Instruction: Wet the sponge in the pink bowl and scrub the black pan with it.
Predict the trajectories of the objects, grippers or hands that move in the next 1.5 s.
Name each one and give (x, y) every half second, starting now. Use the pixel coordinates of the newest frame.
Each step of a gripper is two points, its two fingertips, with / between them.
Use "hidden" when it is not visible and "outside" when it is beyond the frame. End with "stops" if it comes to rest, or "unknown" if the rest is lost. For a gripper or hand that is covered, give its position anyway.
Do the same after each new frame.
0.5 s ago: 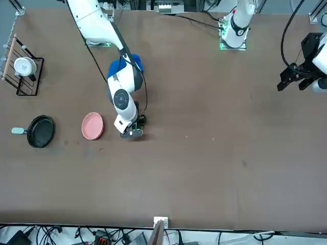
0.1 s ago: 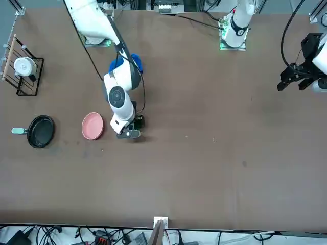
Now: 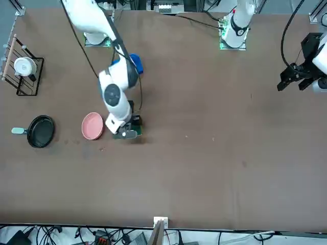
left gripper: (140, 128)/(126, 129) (118, 127)/(102, 128) (82, 118)/(64, 119) (59, 101)/(39, 101)

